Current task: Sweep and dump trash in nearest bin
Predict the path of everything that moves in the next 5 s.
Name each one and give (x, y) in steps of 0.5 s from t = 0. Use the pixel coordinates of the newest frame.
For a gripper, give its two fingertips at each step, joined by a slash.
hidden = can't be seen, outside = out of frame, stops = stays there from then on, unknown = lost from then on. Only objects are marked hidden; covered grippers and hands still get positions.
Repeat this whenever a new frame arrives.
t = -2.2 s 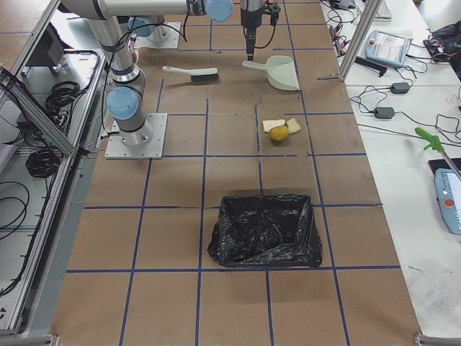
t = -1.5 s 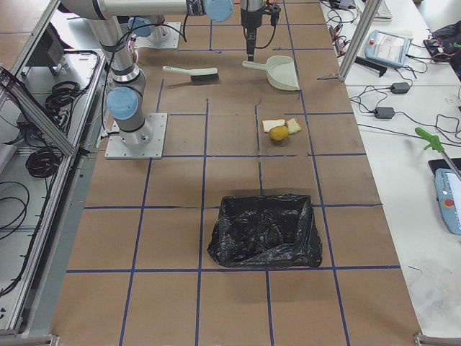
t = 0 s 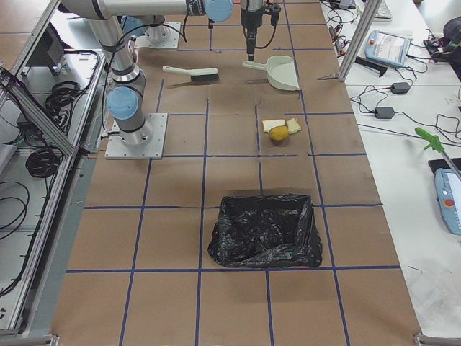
robot's left gripper: (210, 16)/(212, 28) (193, 30)/(195, 42) (180, 46)/(182, 58) (179, 48)/(183, 61) (178, 52)/(182, 65) (178, 64)/(179, 75) (177, 66)/(177, 77) (177, 67)/(177, 77) (175, 68)/(176, 77) (172, 73)/(172, 76) (175, 67)/(176, 70)

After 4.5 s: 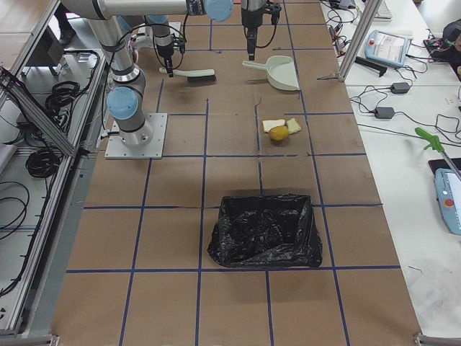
white hand brush with black bristles: (191, 75) (196, 66) (204, 55) (216, 43) (222, 33) (227, 24) (222, 18) hidden hidden hidden hidden
robot's left gripper: (172, 73)/(172, 76) (176, 66)/(176, 69) (184, 55)/(184, 57) (197, 39)/(197, 42) (208, 21)/(207, 24) (211, 12)/(210, 15) (201, 9)/(201, 11) (196, 6)/(196, 9) (203, 4)/(203, 7) stops
robot's right gripper: (254, 47)/(252, 60) (254, 47)/(252, 60) (254, 47)/(252, 60) (254, 46)/(252, 59) (253, 46)/(252, 60) (251, 43)/(252, 56) (258, 37)/(260, 50) (261, 37)/(263, 49) (255, 42)/(258, 53) (253, 53)/(256, 64) (259, 58)/(262, 68)

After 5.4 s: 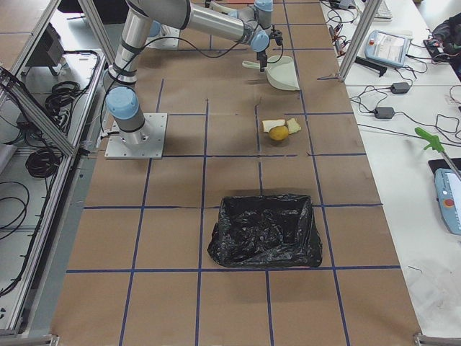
pale green dustpan: (278, 72) (278, 72) (278, 72) (278, 71) (280, 67) (282, 63) (285, 61) (291, 63) (292, 78) (292, 95) (292, 113)
robot's right gripper: (258, 61)/(262, 72) (259, 63)/(261, 74) (259, 62)/(260, 74) (258, 63)/(260, 73) (258, 67)/(258, 71) (259, 62)/(260, 66) (263, 53)/(264, 57) (268, 56)/(269, 60) (272, 67)/(275, 71) (276, 88)/(282, 92) (276, 117)/(283, 121)

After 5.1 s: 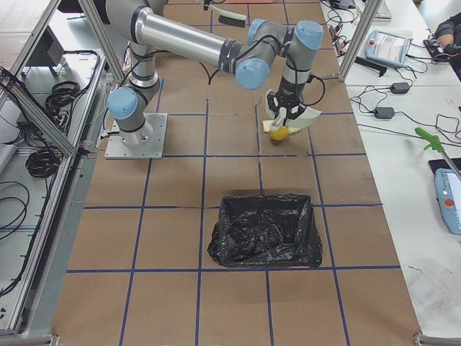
white hand brush with black bristles: (226, 17) (226, 19) (230, 22) (234, 25) (241, 34) (251, 50) (260, 66) (267, 83) (272, 98) (272, 106) (272, 113)
pale green dustpan: (292, 115) (291, 137) (288, 149) (284, 159) (282, 164) (284, 163) stops
robot's left gripper: (205, 8)/(206, 11) (206, 11)/(206, 13) (206, 13)/(206, 15) (212, 15)/(212, 17) (218, 27)/(217, 29) (225, 38)/(225, 41) (238, 58)/(238, 62) (247, 82)/(246, 85) (250, 91)/(250, 96) (250, 99)/(250, 103) (250, 105)/(251, 110)
robot's right gripper: (276, 122)/(283, 125) (285, 155)/(294, 157) (288, 176)/(296, 176) (283, 180)/(291, 180) stops

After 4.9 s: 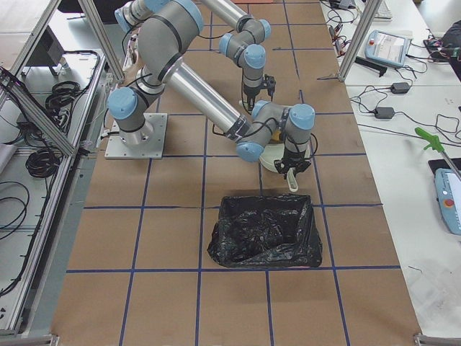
white hand brush with black bristles: (272, 113) hidden hidden (268, 137) hidden hidden hidden hidden (268, 140) (262, 119) (255, 92)
yellow-brown potato: (279, 133) (281, 141) (281, 147) (280, 151) (280, 152) (279, 152) (279, 152) (282, 152) (285, 153) stops
larger bread slice: hidden hidden (275, 142) (275, 146) (275, 146) (275, 146) (275, 146) (275, 149) stops
robot's left gripper: (251, 105)/(251, 109) (250, 114)/(250, 118) (248, 124)/(248, 128) (243, 133)/(243, 136) (241, 131)/(242, 134) (243, 120)/(245, 124) (241, 122)/(242, 126) (242, 134)/(243, 137) (242, 138)/(243, 141) (241, 129)/(242, 132) (236, 97)/(237, 100)

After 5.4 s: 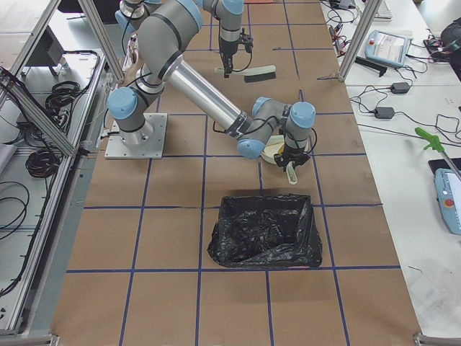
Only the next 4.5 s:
white hand brush with black bristles: (250, 74) (235, 73) (219, 72) (204, 71) hidden hidden hidden (200, 73) stops
pale green dustpan: (285, 152) (284, 144) (283, 136) (282, 128) (278, 122) (275, 124) (271, 142) (267, 160) (262, 183) (257, 206)
yellow-brown potato: (286, 151) hidden hidden hidden hidden hidden hidden (271, 156) hidden hidden
larger bread slice: (274, 149) (273, 141) (273, 133) (272, 125) (267, 119) (262, 121) (258, 138) (253, 157) (248, 180) (242, 203)
robot's left gripper: (226, 74)/(227, 77) (202, 61)/(202, 65) (189, 64)/(189, 68) (182, 67)/(182, 70) (181, 68)/(181, 71) (180, 68)/(180, 72) (180, 69)/(179, 72) (180, 68)/(180, 72) (183, 63)/(182, 72) (197, 53)/(198, 62)
robot's right gripper: (284, 170)/(292, 170) (285, 165)/(292, 164) (284, 156)/(292, 156) (282, 146)/(290, 145) (278, 135)/(286, 135) (273, 139)/(282, 139) (271, 157)/(280, 156) (268, 181)/(278, 181) (262, 207)/(272, 206) (258, 232)/(268, 231)

